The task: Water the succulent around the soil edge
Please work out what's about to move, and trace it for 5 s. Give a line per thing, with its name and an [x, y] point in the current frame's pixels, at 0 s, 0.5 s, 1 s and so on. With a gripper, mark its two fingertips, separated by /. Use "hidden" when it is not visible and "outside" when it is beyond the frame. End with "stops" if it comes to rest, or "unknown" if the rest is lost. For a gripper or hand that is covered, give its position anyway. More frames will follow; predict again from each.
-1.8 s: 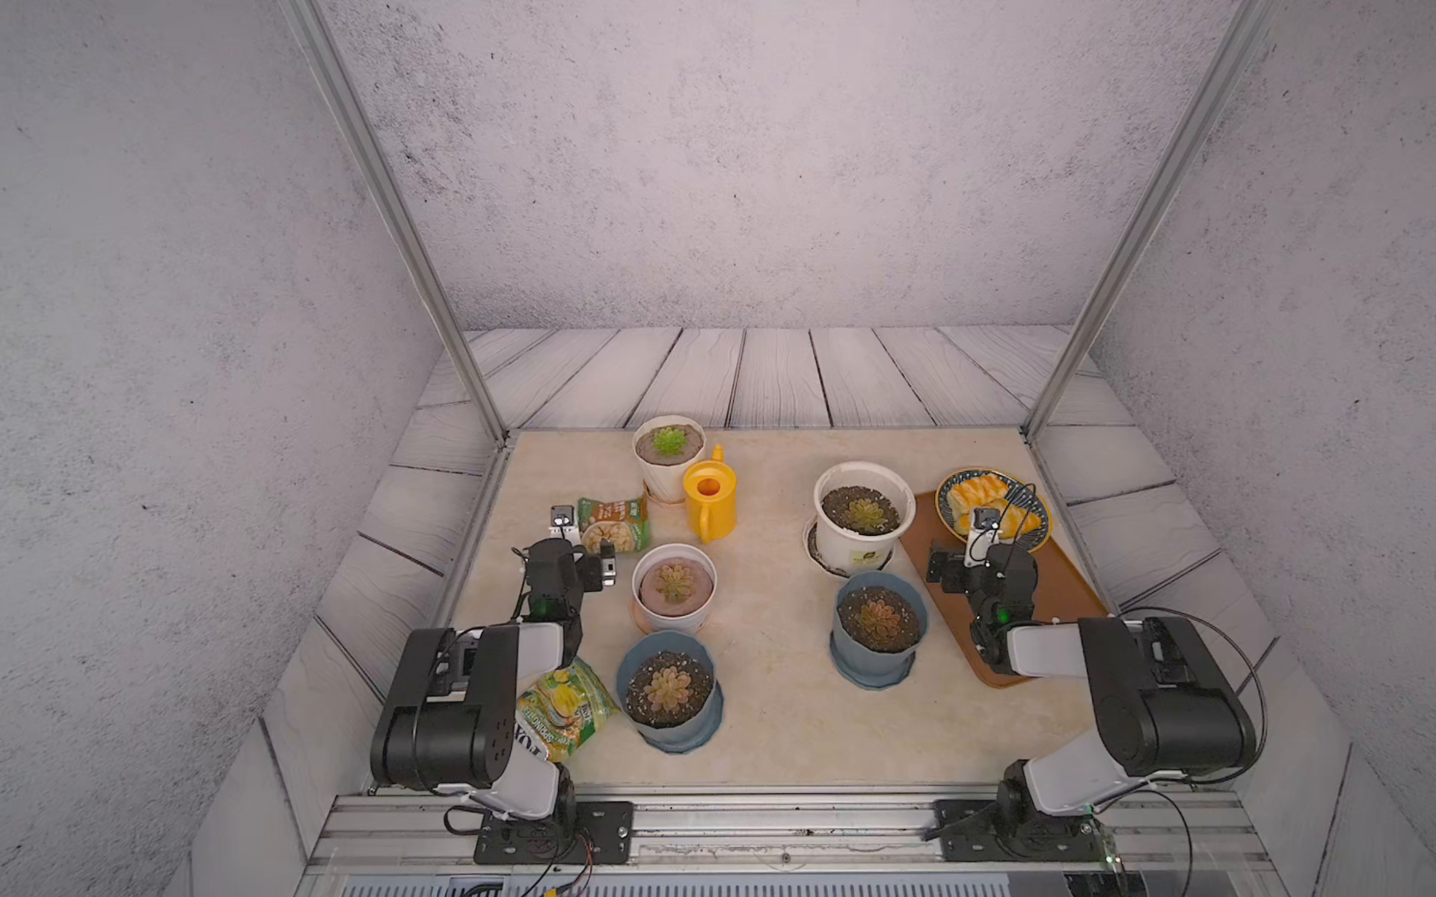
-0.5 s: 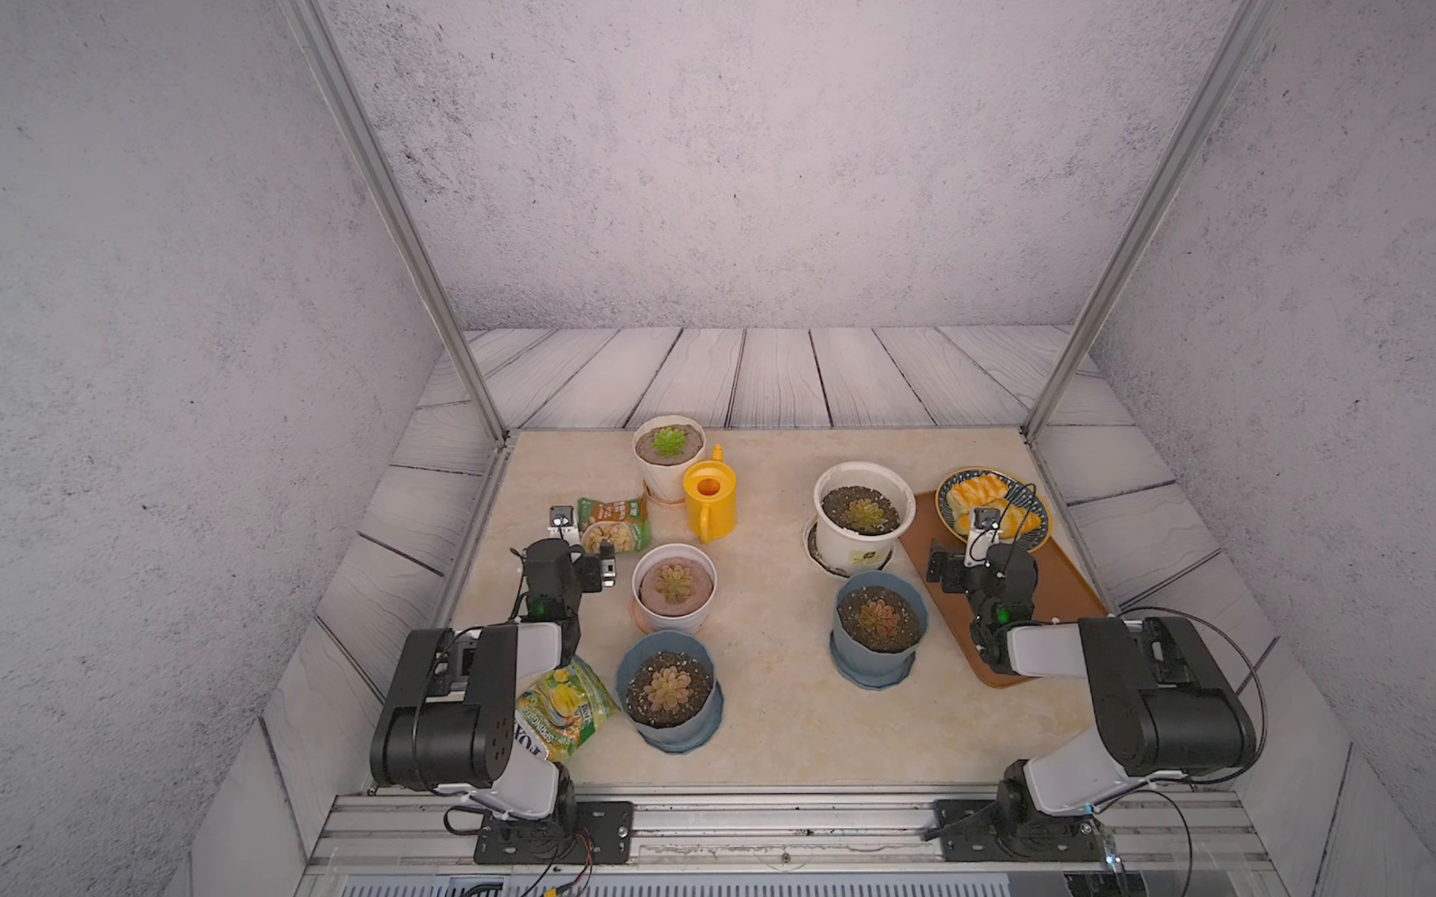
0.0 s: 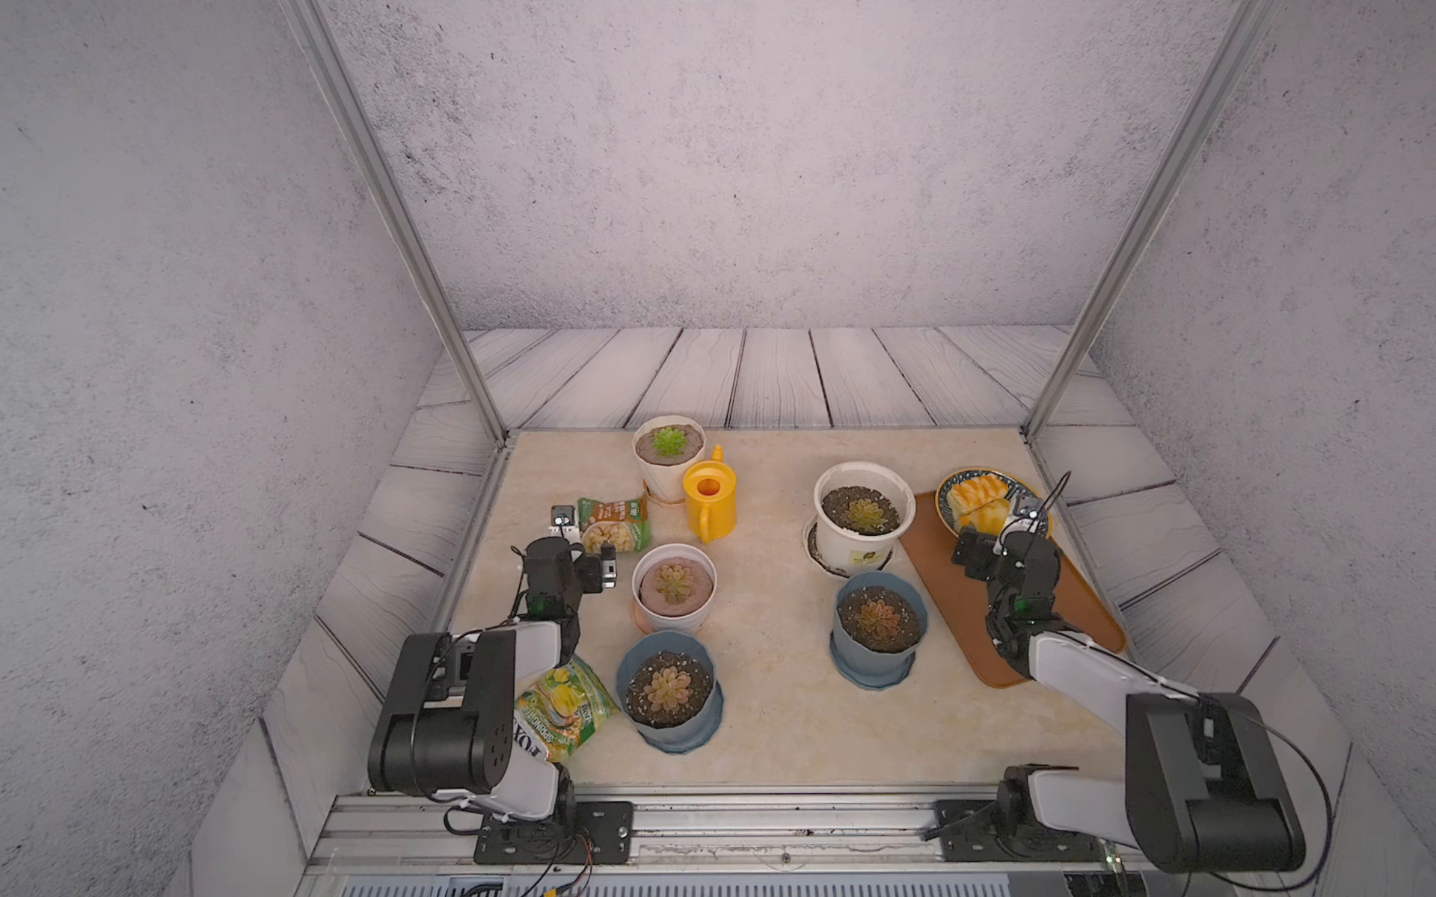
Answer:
yellow watering can: [711, 498] [711, 498] [711, 498] [711, 498] [711, 498] [711, 498] [725, 511] [754, 545] [772, 575] [780, 592] [781, 594]
white pot with bright green succulent: [669, 455] [669, 455] [669, 455] [669, 454] [669, 454] [669, 449] [691, 462] [725, 489] [747, 513] [756, 521] [762, 516]
robot's left gripper: [551, 546]/[606, 544] [515, 537]/[565, 503] [570, 490]/[599, 463] [610, 447]/[629, 433] [622, 446]/[638, 435] [636, 452]/[639, 450] [657, 454]/[660, 453] [691, 476]/[695, 476] [711, 500]/[714, 500] [724, 510]/[728, 510] [719, 495]/[722, 495]
robot's right gripper: [971, 525]/[1032, 540] [970, 521]/[1032, 540] [909, 562]/[966, 564] [897, 565]/[950, 562] [887, 567]/[940, 561] stops

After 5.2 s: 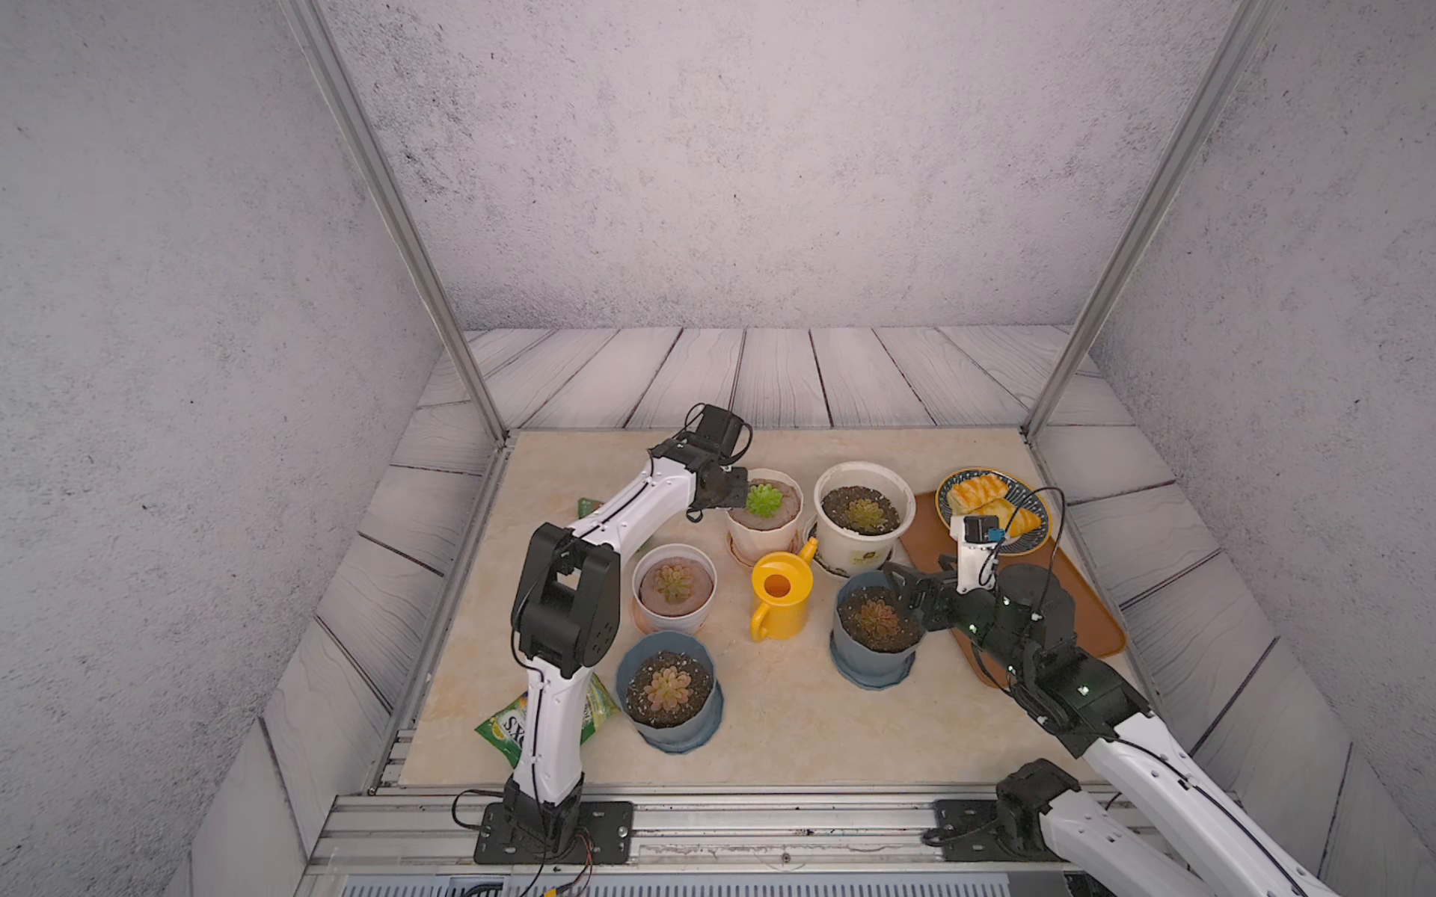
pinkish white pot with small succulent: [673, 588] [673, 588] [673, 588] [673, 588] [678, 579] [680, 570] [687, 532] [688, 522] stops
robot's left gripper: [728, 495]/[732, 495] [711, 483]/[733, 484] [628, 532]/[658, 528] [617, 568]/[642, 563] [637, 573]/[640, 572] [640, 564]/[644, 563] [647, 526]/[649, 526] [647, 512]/[655, 511] [624, 509]/[651, 504] [627, 567]/[658, 566] [602, 604]/[642, 609]
robot's right gripper: [885, 565]/[940, 559] [884, 567]/[938, 560] [841, 596]/[884, 573] [827, 605]/[869, 576] [836, 594]/[882, 567] [843, 590]/[891, 565] [850, 587]/[900, 564] [855, 582]/[909, 562] [894, 576]/[957, 570] [922, 634]/[967, 638] [911, 620]/[926, 621]

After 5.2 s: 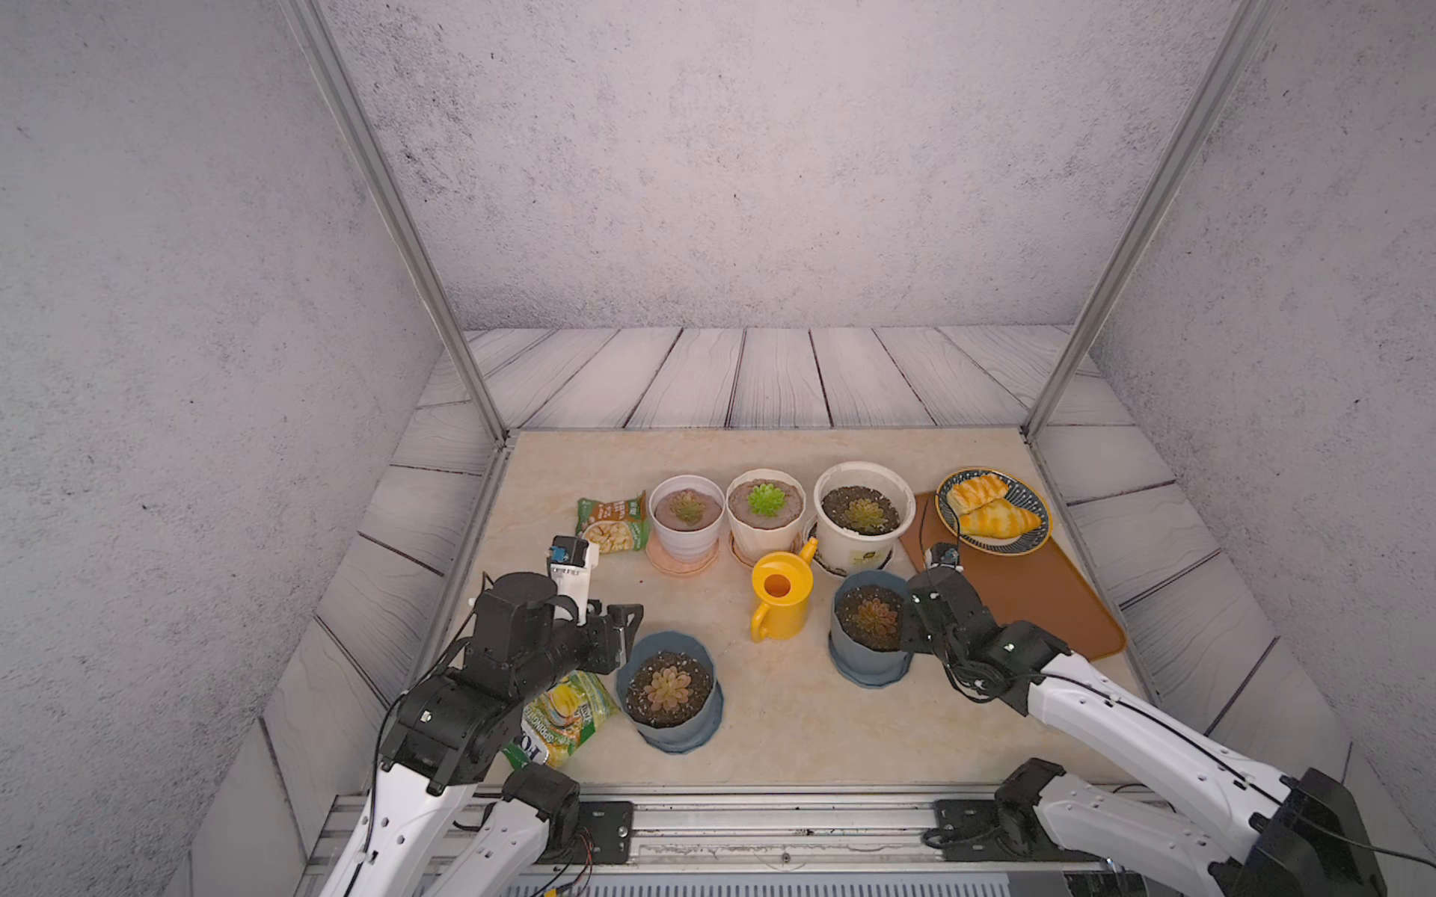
yellow watering can: [781, 594] [781, 594] [781, 594] [781, 594] [780, 595] [775, 597] [771, 612] [770, 646] [756, 653] stops
blue pot with pale succulent: [669, 691] [669, 691] [669, 691] [669, 691] [669, 690] [669, 689] [672, 679] [682, 655] [671, 641] [691, 618] [711, 595]
blue pot with reddish succulent: [875, 628] [862, 614] stops
robot's left gripper: [603, 606]/[643, 611] [602, 606]/[645, 612] [591, 614]/[637, 615] [590, 652]/[629, 642] [607, 662]/[630, 655] [615, 657]/[633, 652] [619, 650]/[632, 647] [621, 633]/[625, 632] [615, 622]/[619, 621] [627, 587]/[630, 586] [668, 579]/[674, 578]
robot's right gripper: [911, 612]/[923, 613] [894, 582]/[905, 583] [876, 559]/[920, 557] [819, 540]/[865, 527] [771, 554]/[814, 537] [756, 564]/[798, 543] [742, 595]/[784, 568] [760, 648]/[800, 620] [784, 683]/[825, 649] [832, 651]/[878, 613] [870, 631]/[926, 599]

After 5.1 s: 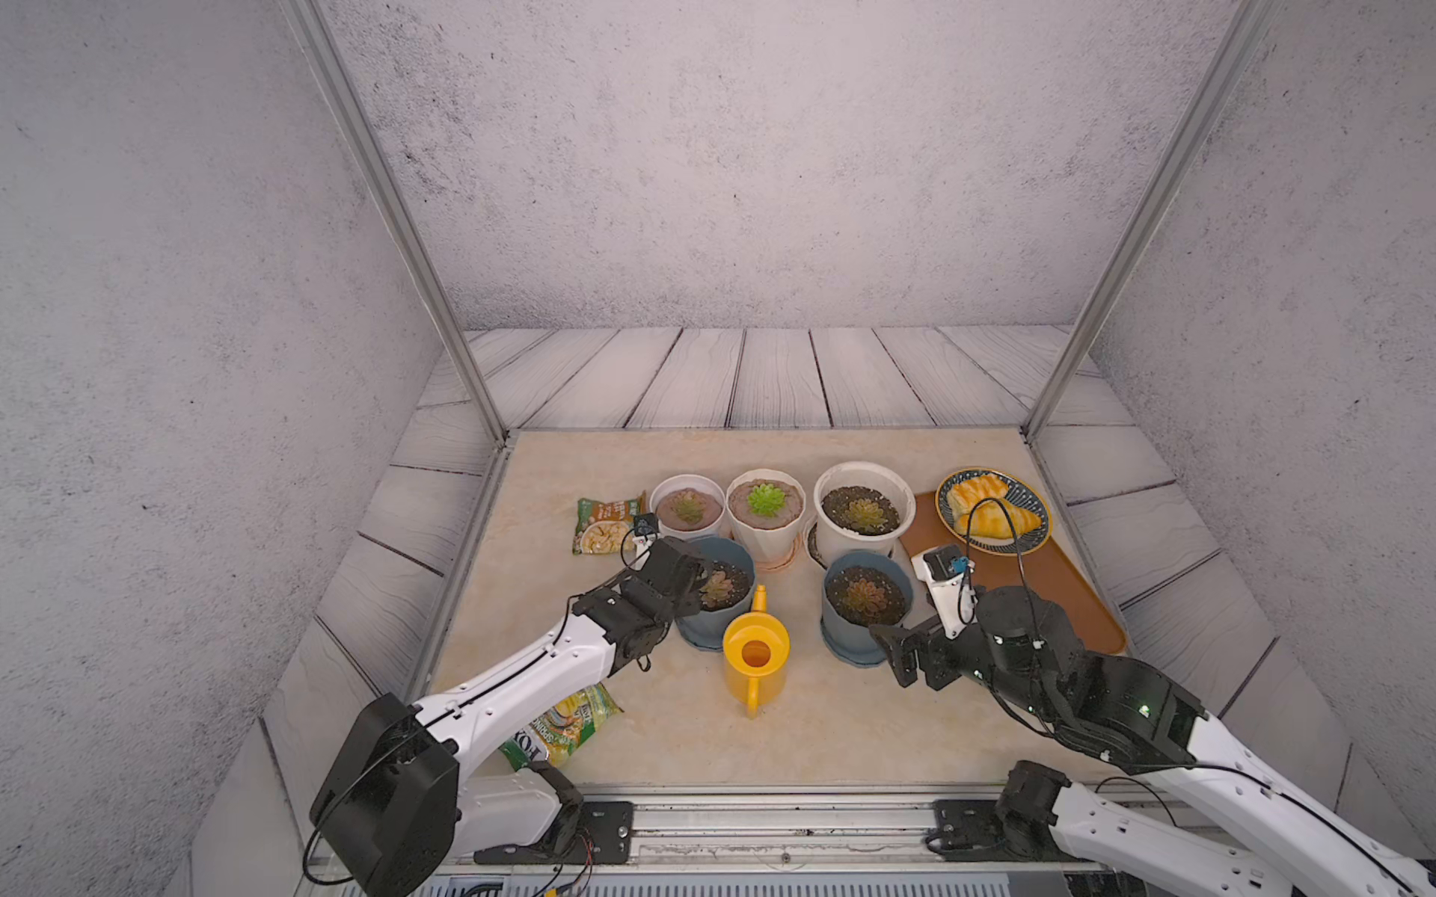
yellow watering can: [756, 655] [756, 655] [756, 655] [756, 655] [756, 655] [756, 655] [756, 655] [756, 653] [762, 651] [748, 648] [797, 629]
robot's left gripper: [668, 581]/[675, 579] [665, 583]/[691, 580] [670, 646]/[701, 650] [686, 680]/[717, 692] [685, 677]/[718, 692] [701, 690]/[734, 710] [723, 702]/[760, 721] [727, 691]/[760, 704] [743, 688]/[754, 692] [721, 690]/[731, 695] [750, 662]/[758, 674]
robot's right gripper: [870, 629]/[927, 598] [873, 630]/[931, 603] [888, 640]/[947, 613] [898, 601]/[951, 605] [870, 592]/[908, 601] [841, 593]/[880, 603] [886, 599]/[931, 605] [904, 622]/[950, 626] [904, 625]/[950, 629] [905, 630]/[951, 631] [884, 573]/[918, 572]

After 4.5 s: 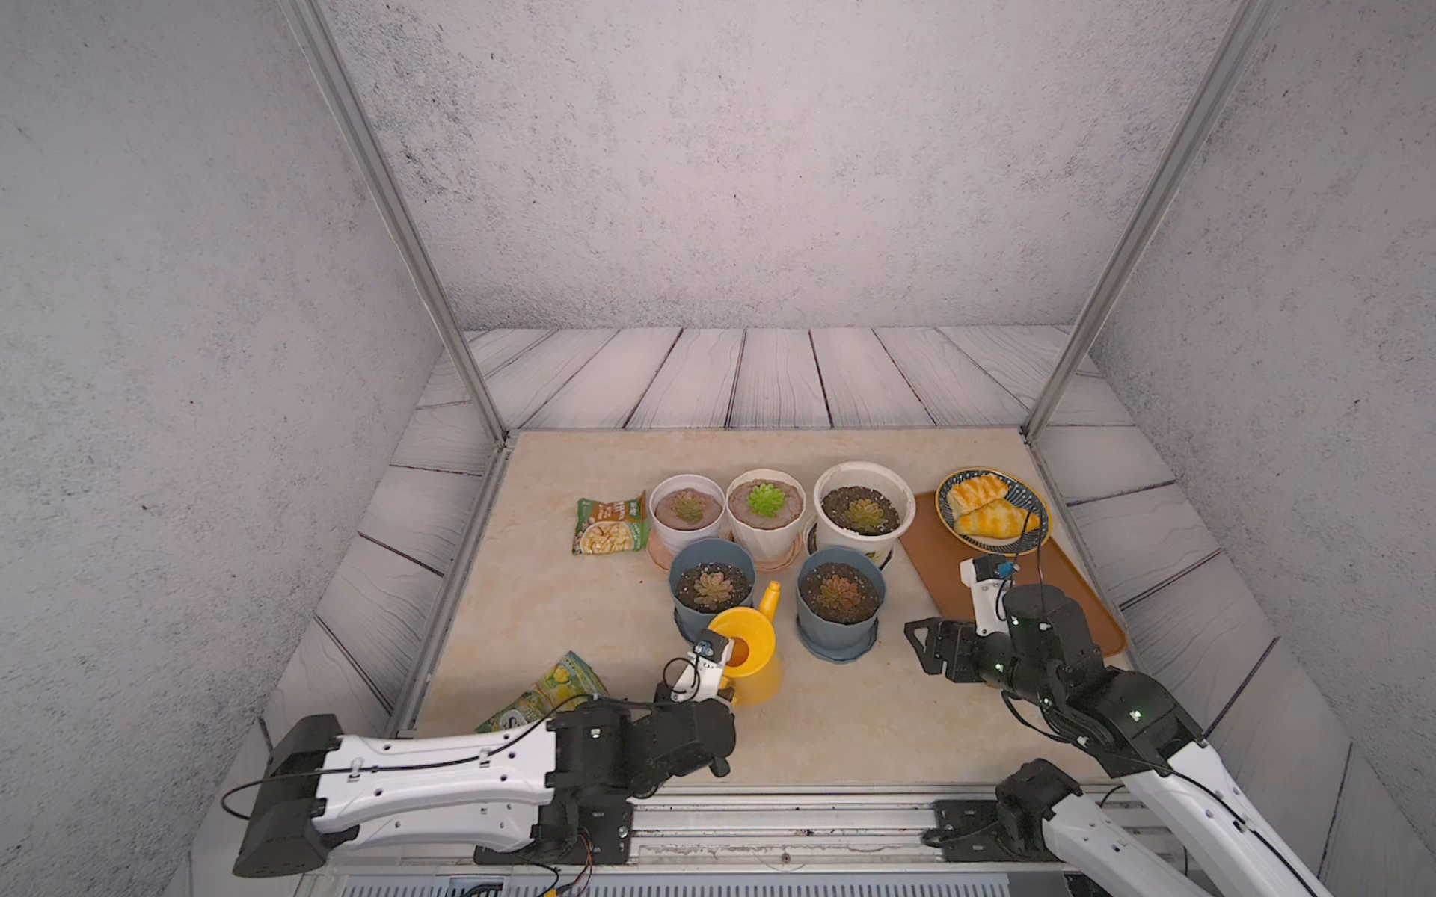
yellow watering can: [747, 648] [801, 628] [809, 619] [817, 610] [813, 600] [804, 589] [751, 579] [691, 576] [683, 588] [704, 599] [717, 588]
robot's left gripper: [721, 689]/[731, 694] [755, 657]/[762, 669] [772, 640]/[779, 651] [781, 617]/[788, 629] [780, 585]/[788, 599] [774, 569]/[782, 584] [716, 546]/[726, 561] [643, 572]/[653, 584] [646, 575]/[657, 582] [695, 578]/[706, 585] [710, 562]/[721, 568]
robot's right gripper: [905, 629]/[951, 630] [885, 568]/[917, 567] [885, 519]/[913, 520] [868, 535]/[898, 540] [867, 535]/[896, 538] [859, 527]/[886, 530] [839, 541]/[870, 543] [873, 540]/[916, 513] [858, 603]/[904, 578] [866, 593]/[913, 570] [862, 592]/[910, 571]

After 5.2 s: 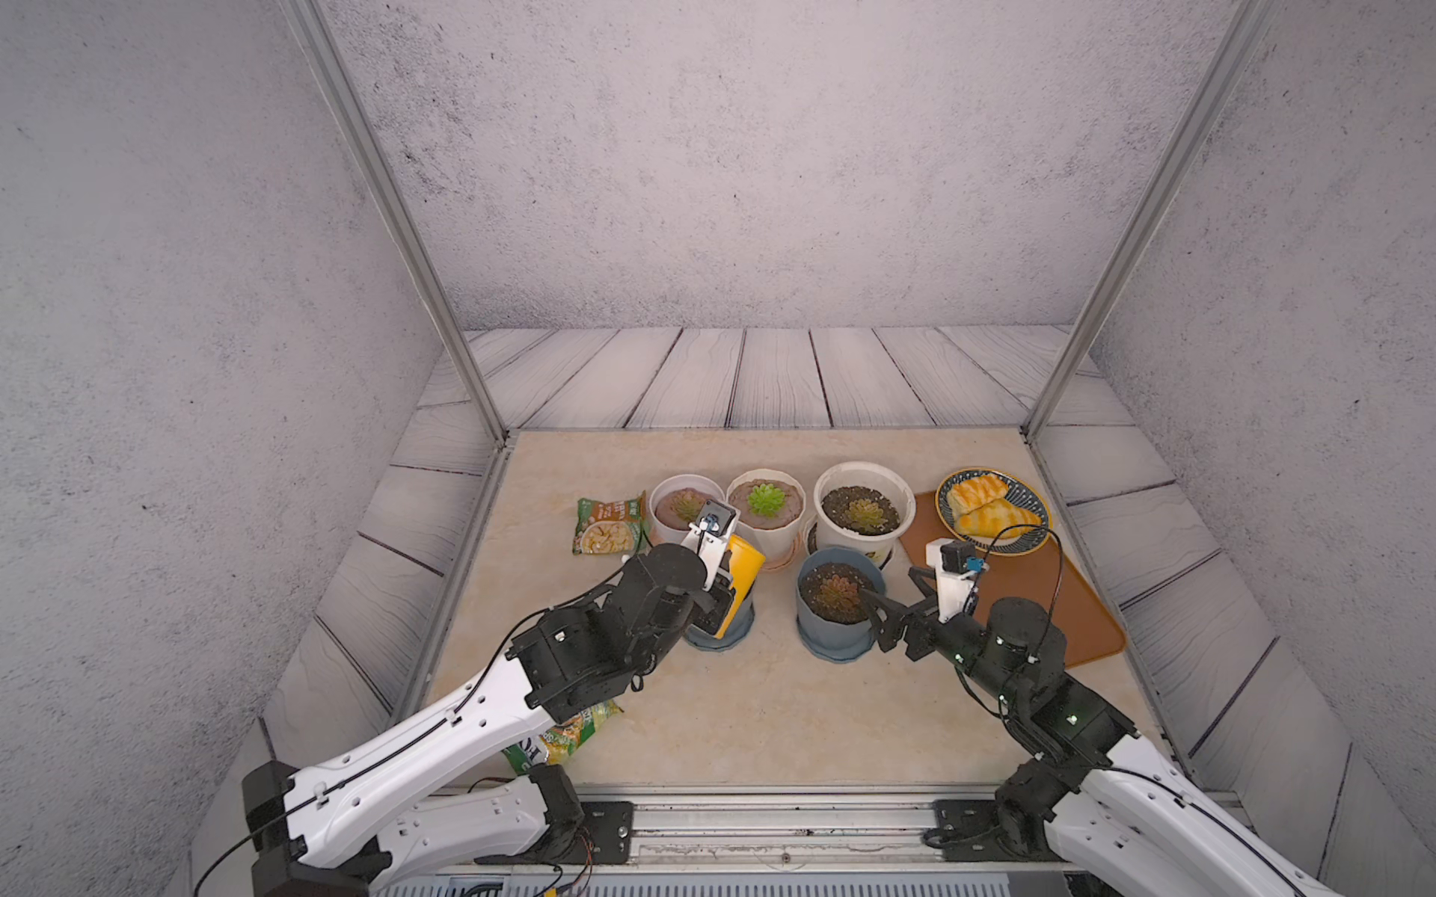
yellow watering can: [720, 581] [716, 556] [705, 554] [693, 563] [675, 581] [671, 597] [693, 595] [713, 575] [718, 559] [708, 553] [691, 558]
robot's left gripper: [716, 549]/[727, 555] [719, 519]/[730, 525] [707, 517]/[717, 523] [693, 524]/[704, 529] [675, 543]/[686, 549] [677, 556]/[688, 563] [699, 559]/[709, 565] [721, 535]/[732, 541] [727, 521]/[737, 526] [710, 514]/[720, 520] [691, 520]/[702, 526]

